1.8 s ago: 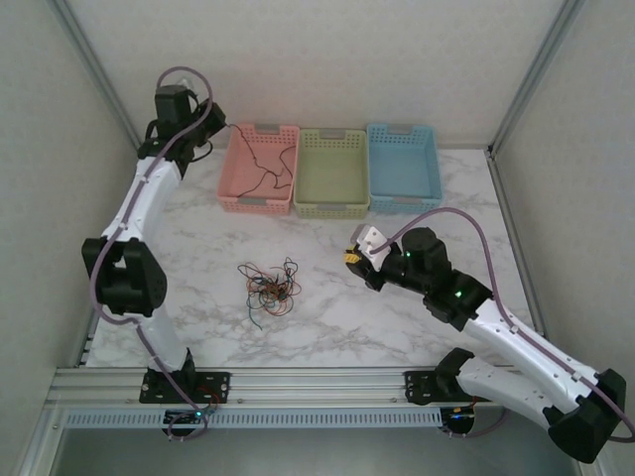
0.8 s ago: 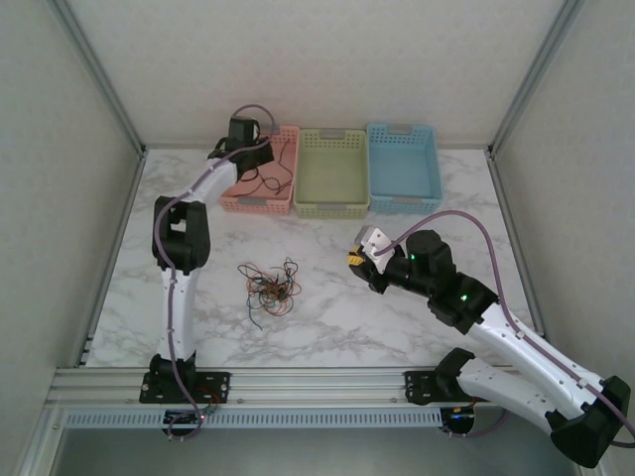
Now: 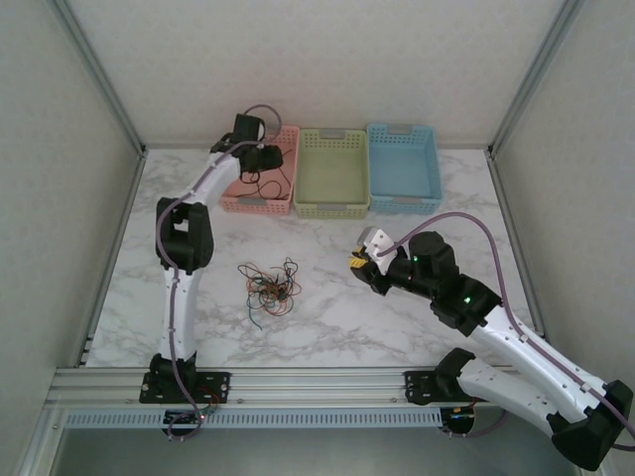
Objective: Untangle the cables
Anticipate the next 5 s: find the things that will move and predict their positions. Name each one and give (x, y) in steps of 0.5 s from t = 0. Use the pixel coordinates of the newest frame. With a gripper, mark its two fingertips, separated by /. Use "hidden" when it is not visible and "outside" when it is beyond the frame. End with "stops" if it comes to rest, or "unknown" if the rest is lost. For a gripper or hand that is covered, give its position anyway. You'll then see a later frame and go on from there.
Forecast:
black cable: (274, 283) (274, 283) (274, 283) (274, 283) (274, 283) (274, 285) (274, 285) (277, 285) (279, 285) (275, 266) (262, 252)
tangle of orange, green and black cables: (271, 289) (271, 289) (271, 289) (271, 289) (270, 289) (269, 290) (269, 291) (270, 289) (272, 288) (271, 269) (262, 251)
robot's left gripper: (264, 160)/(279, 157) (241, 115)/(262, 110) (225, 195)/(244, 186) (219, 277)/(238, 265) (228, 278)/(245, 265) (230, 279)/(247, 266) (231, 279)/(247, 268) (234, 278)/(248, 268) (247, 264)/(253, 260) (249, 254)/(250, 254) (247, 245)/(247, 245)
robot's right gripper: (348, 260)/(352, 253) (346, 265)/(355, 250) (324, 259)/(335, 254) (275, 272)/(287, 269) (292, 272)/(294, 271) (293, 273)/(308, 269) (297, 270)/(298, 269) (311, 254)/(317, 251) (308, 264)/(317, 262) (307, 266)/(319, 263) (285, 273)/(299, 271)

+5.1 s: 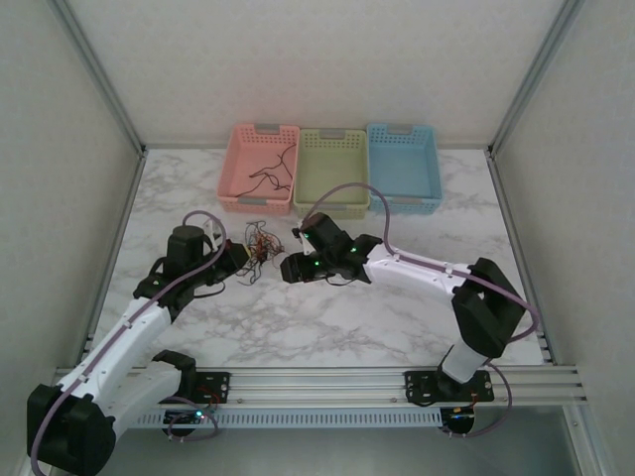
black cable: (259, 250) (268, 249) (270, 249) (269, 250) (274, 250) (275, 254) (277, 253) (284, 253) (294, 253) (299, 253) (310, 257)
tangle of orange, green and black cables: (260, 248) (269, 249) (271, 249) (271, 249) (276, 248) (276, 253) (278, 251) (285, 251) (294, 252) (300, 253) (313, 257)
robot's left gripper: (246, 249)/(246, 249) (233, 260)/(241, 254) (231, 262)/(241, 256) (232, 262)/(241, 257) (241, 272)/(257, 264) (253, 274)/(271, 265) (260, 271)/(261, 270) (252, 267)/(253, 267) (250, 266)/(251, 266) (251, 269)/(255, 268) (242, 271)/(260, 264)
robot's right gripper: (283, 273)/(297, 270) (276, 254)/(293, 249) (293, 253)/(311, 247) (299, 253)/(300, 252) (301, 258)/(302, 257) (302, 263)/(302, 262) (304, 264)/(304, 264) (322, 257)/(322, 257) (338, 253)/(339, 253) (338, 254)/(339, 254) (348, 258)/(348, 258)

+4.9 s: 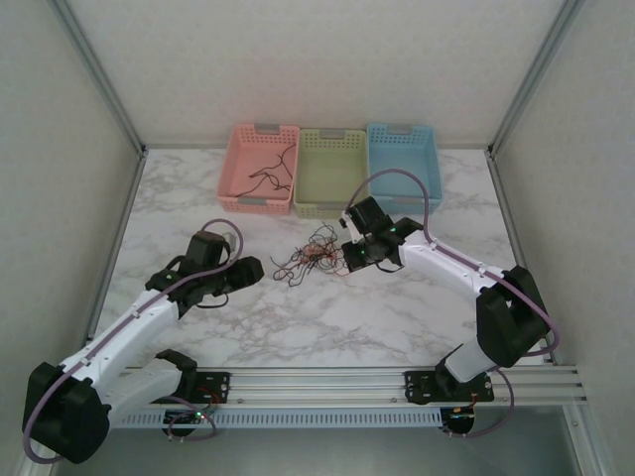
black cable: (311, 256) (310, 259) (312, 260) (314, 261) (318, 260) (324, 257) (328, 255) (324, 256) (309, 266) (293, 278) (288, 278)
tangle of orange, green and black cables: (314, 256) (312, 259) (314, 260) (315, 261) (314, 260) (311, 256) (308, 253) (303, 254) (298, 265) (279, 287) (271, 288)
robot's left gripper: (239, 274)/(258, 267) (269, 253)/(288, 248) (287, 268)/(304, 267) (292, 262)/(297, 262) (280, 256)/(280, 256) (224, 248)/(224, 248) (194, 244)/(194, 244) (174, 246)/(174, 246) (218, 261)/(223, 259) (234, 256)/(258, 251) (268, 262)/(293, 264)
robot's right gripper: (349, 256)/(350, 256) (344, 260)/(344, 260) (345, 262)/(345, 262) (347, 264)/(347, 264) (350, 263)/(351, 263) (367, 262)/(367, 262) (368, 260)/(368, 260) (367, 257)/(367, 257) (347, 269)/(348, 269) (332, 275)/(332, 275) (327, 275)/(327, 275)

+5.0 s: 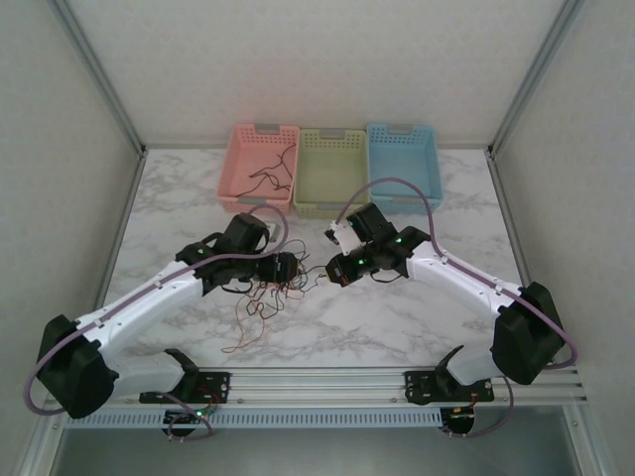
black cable: (288, 278) (295, 280) (302, 282) (305, 282) (302, 278) (302, 277) (302, 276) (300, 273) (295, 268) (290, 262) (286, 258)
tangle of orange, green and black cables: (271, 288) (282, 290) (294, 293) (299, 293) (297, 289) (297, 288) (297, 288) (292, 286) (280, 281) (268, 276) (241, 271)
robot's left gripper: (267, 261)/(293, 264) (282, 266)/(304, 269) (294, 270)/(296, 270) (286, 265)/(286, 265) (283, 263)/(283, 263) (283, 263)/(283, 263) (283, 262)/(283, 262) (282, 262)/(283, 262) (276, 262)/(276, 262) (253, 255)/(253, 255) (218, 256)/(219, 255)
robot's right gripper: (327, 275)/(327, 275) (325, 268)/(325, 268) (320, 260)/(320, 260) (315, 252)/(332, 245) (317, 257)/(330, 252) (303, 267)/(314, 263) (307, 261)/(321, 255) (317, 259)/(320, 257) (331, 250)/(331, 249) (387, 241)/(388, 241) (432, 238)/(432, 238)

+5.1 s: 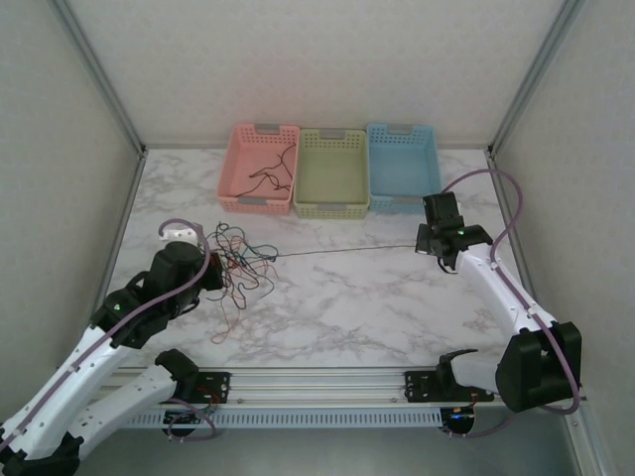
black cable: (286, 258) (285, 255) (284, 252) (292, 261) (301, 270) (303, 272) (303, 272) (309, 268) (331, 254) (367, 249) (390, 253)
tangle of orange, green and black cables: (236, 270) (209, 263) (204, 266) (227, 266) (252, 267) (255, 267) (255, 267) (255, 266) (257, 261) (251, 262) (242, 266)
robot's left gripper: (211, 253)/(211, 253) (174, 249)/(175, 249) (170, 252)/(170, 252) (217, 246)/(217, 246) (228, 245)/(229, 245) (230, 246)/(231, 246) (230, 246)/(231, 246) (229, 246)/(230, 246) (227, 246)/(227, 246) (227, 243)/(227, 243) (213, 248)/(213, 248)
robot's right gripper: (435, 239)/(435, 239) (457, 241)/(458, 241) (448, 226)/(448, 226) (393, 235)/(406, 238) (329, 259)/(344, 249) (294, 276)/(301, 255) (288, 268)/(290, 258) (291, 263)/(291, 263) (332, 228)/(333, 228) (378, 214)/(379, 214) (415, 212)/(415, 212)

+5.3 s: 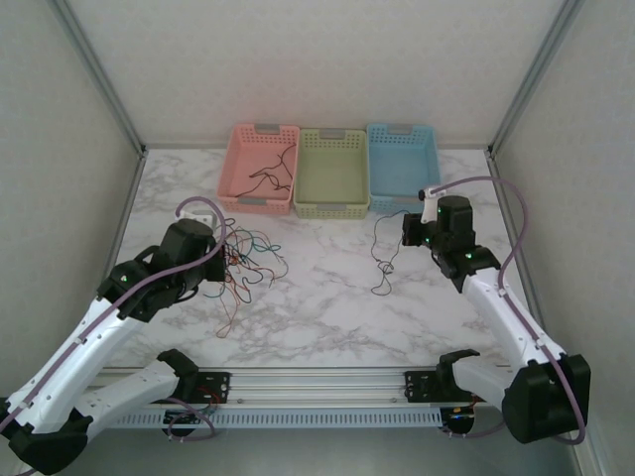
black cable: (386, 254) (387, 275) (384, 276) (381, 274) (377, 279) (334, 219) (285, 166) (274, 169) (271, 171) stops
robot's right gripper: (406, 217)/(406, 217) (393, 260)/(398, 260) (380, 269)/(397, 271) (372, 265)/(388, 265) (380, 265)/(380, 265) (346, 207)/(346, 207) (292, 137)/(292, 137) (272, 143)/(273, 143) (258, 164)/(271, 163) (262, 144)/(277, 142) (308, 231)/(323, 220)

